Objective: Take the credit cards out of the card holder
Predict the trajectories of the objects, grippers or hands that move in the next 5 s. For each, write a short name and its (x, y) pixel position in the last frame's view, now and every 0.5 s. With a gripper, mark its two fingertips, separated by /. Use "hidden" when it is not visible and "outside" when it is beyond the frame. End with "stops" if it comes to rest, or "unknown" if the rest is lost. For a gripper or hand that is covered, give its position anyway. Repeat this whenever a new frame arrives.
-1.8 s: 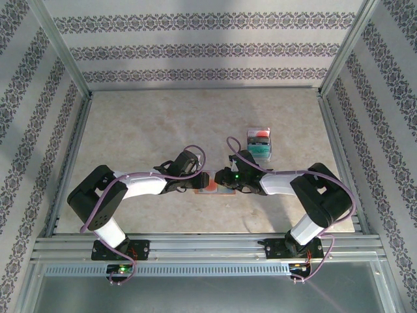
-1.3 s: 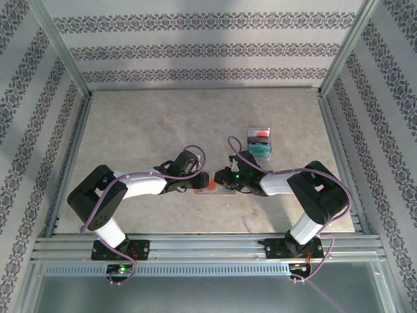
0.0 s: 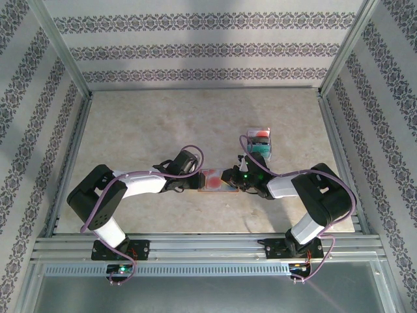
red and white credit card: (214, 180) (212, 181) (211, 182) (213, 182) (215, 181) (216, 182) (215, 182) (215, 183) (217, 183) (219, 183) (223, 182)
robot's left gripper: (197, 182)/(203, 182) (205, 169)/(210, 170) (206, 177)/(210, 178) (206, 177)/(210, 178) (205, 177)/(209, 178) (205, 177)/(209, 178) (205, 176)/(209, 177) stops
robot's right gripper: (220, 177)/(221, 178) (218, 179)/(218, 179) (217, 179)/(218, 180) (218, 178)/(219, 179) (222, 178)/(222, 178) (222, 178)/(223, 179) (221, 177)/(222, 178) (219, 178)/(221, 181) (221, 180)/(222, 181) (224, 180)/(224, 180) (229, 179)/(229, 179)

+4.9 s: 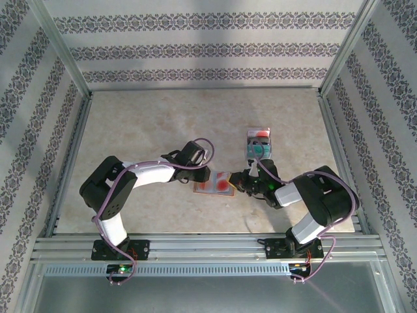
red and white credit card: (223, 183) (226, 179) (227, 174) (230, 166) (242, 150) (253, 136) (256, 134) (257, 134) (257, 134) (257, 134) (259, 130)
robot's left gripper: (203, 175)/(207, 176) (199, 173)/(206, 175) (193, 165)/(205, 168) (185, 158)/(206, 163) (177, 157)/(199, 161) (175, 154)/(197, 158) (172, 154)/(194, 156) (171, 152)/(193, 154) (169, 152)/(191, 153) stops
robot's right gripper: (228, 179)/(228, 179) (232, 177)/(232, 177) (232, 172)/(232, 172) (232, 164)/(232, 164) (246, 150)/(246, 149) (261, 129)/(261, 129) (260, 129)/(260, 129) (260, 131)/(260, 131) (259, 131)/(259, 131) (259, 132)/(259, 131) (258, 126)/(258, 126)

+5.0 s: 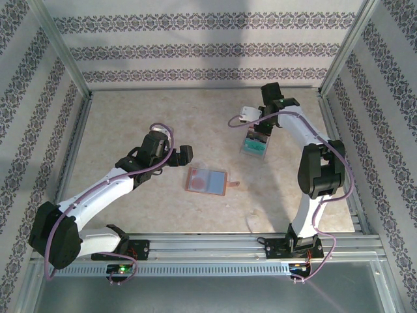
clear plastic tray with cards: (256, 141) (254, 140) (251, 139) (249, 138) stops
robot's left gripper: (167, 151)/(189, 151) (167, 151)/(189, 151) (167, 151)/(189, 151) (167, 151)/(189, 151) (167, 151)/(189, 151) (167, 150)/(188, 150) (157, 155)/(178, 151) (145, 161)/(165, 153) (143, 161)/(162, 152) stops
robot's right gripper: (258, 127)/(258, 126) (257, 130)/(257, 130) (254, 131)/(254, 130) (248, 128)/(248, 128) (248, 128)/(250, 123) (252, 117)/(256, 114) (233, 147)/(238, 145) (207, 177)/(217, 174) (195, 175)/(212, 171) (194, 178)/(211, 174) (195, 181)/(206, 178)

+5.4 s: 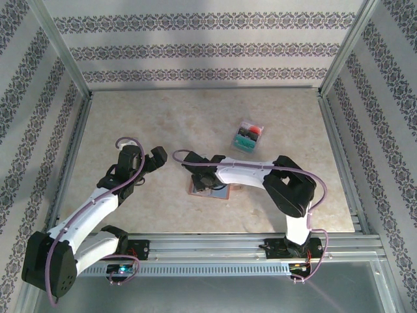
red and white credit card: (201, 184) (202, 185) (204, 186) (207, 186) stops
robot's left gripper: (143, 161)/(162, 152) (143, 159)/(163, 151) (147, 159)/(168, 153) (165, 166)/(185, 166) (179, 175)/(193, 177) (195, 182)/(201, 184) (198, 187)/(203, 188) (199, 186)/(204, 187) stops
robot's right gripper: (201, 184)/(209, 182) (204, 187)/(213, 184) (217, 187)/(226, 185) (227, 184)/(237, 183) (237, 183)/(246, 184) (222, 181)/(227, 181) (212, 184)/(217, 185) stops

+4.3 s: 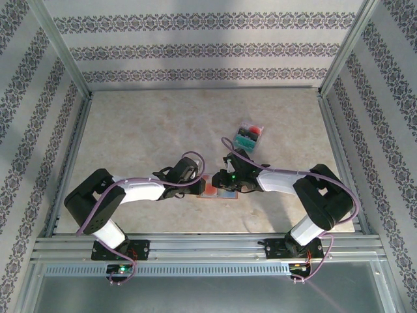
robot's left gripper: (200, 186)/(204, 186) (200, 185)/(203, 185) (200, 185)/(203, 185) (200, 185)/(203, 185) (199, 185)/(203, 185) (199, 185)/(202, 185) (198, 184)/(202, 184) (198, 185)/(201, 185) (200, 177)/(204, 178) (204, 183)/(208, 183) (206, 182)/(209, 182)

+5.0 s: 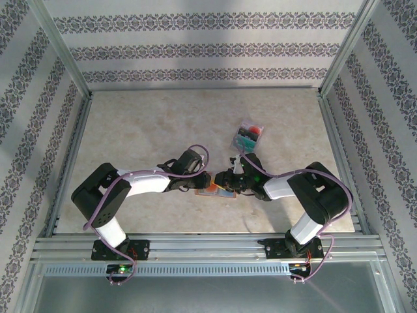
red and white credit card: (211, 183) (214, 180) (217, 178) (220, 176) (237, 145) (245, 129) (250, 124) stops
robot's left gripper: (206, 182)/(209, 182) (205, 182)/(208, 182) (201, 181)/(204, 181) (197, 180)/(202, 180) (185, 171)/(205, 172) (177, 161)/(198, 162) (170, 159)/(192, 160) (167, 160)/(189, 160) (165, 159)/(187, 158) stops
robot's right gripper: (212, 182)/(214, 183) (214, 181)/(215, 182) (217, 181)/(218, 181) (222, 175)/(222, 175) (238, 149)/(238, 149) (246, 128)/(247, 128) (250, 122)/(250, 122) stops

